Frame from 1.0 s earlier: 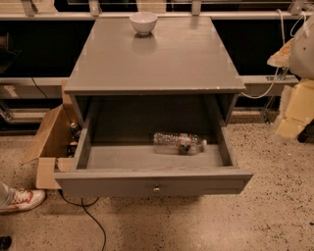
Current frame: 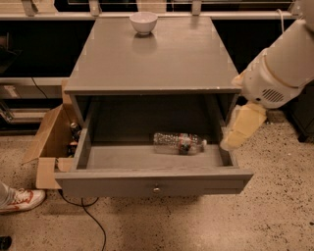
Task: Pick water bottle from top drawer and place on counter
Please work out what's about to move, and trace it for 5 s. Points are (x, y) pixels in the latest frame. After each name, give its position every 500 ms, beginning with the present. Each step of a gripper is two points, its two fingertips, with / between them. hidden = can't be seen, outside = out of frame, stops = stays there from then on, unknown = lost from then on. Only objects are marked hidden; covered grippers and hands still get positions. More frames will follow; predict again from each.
gripper with yellow fingers: (224, 147)/(225, 133) (201, 151)/(204, 138) (191, 152)/(194, 139) (185, 154)/(188, 140) (178, 154)/(182, 140) (173, 154)/(177, 140) (171, 155)/(175, 142) (170, 157)/(174, 143) (169, 157)/(172, 143) (167, 154)/(170, 142) (163, 149)/(167, 136)

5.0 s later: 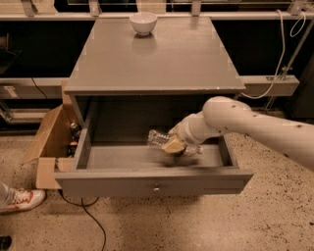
clear plastic water bottle: (174, 144) (191, 131) (204, 124) (208, 114) (206, 93) (202, 73) (192, 61) (186, 57) (183, 54) (181, 53) (181, 51)
gripper with yellow fingers: (163, 149)/(167, 136) (181, 137)/(185, 121) (193, 130)/(198, 113) (196, 121)/(201, 103) (193, 99)/(198, 81) (189, 79)/(194, 62) (181, 66)/(186, 51) (175, 61)/(180, 48) (171, 57)/(177, 46) (169, 56)/(175, 45) (170, 54)/(176, 43)

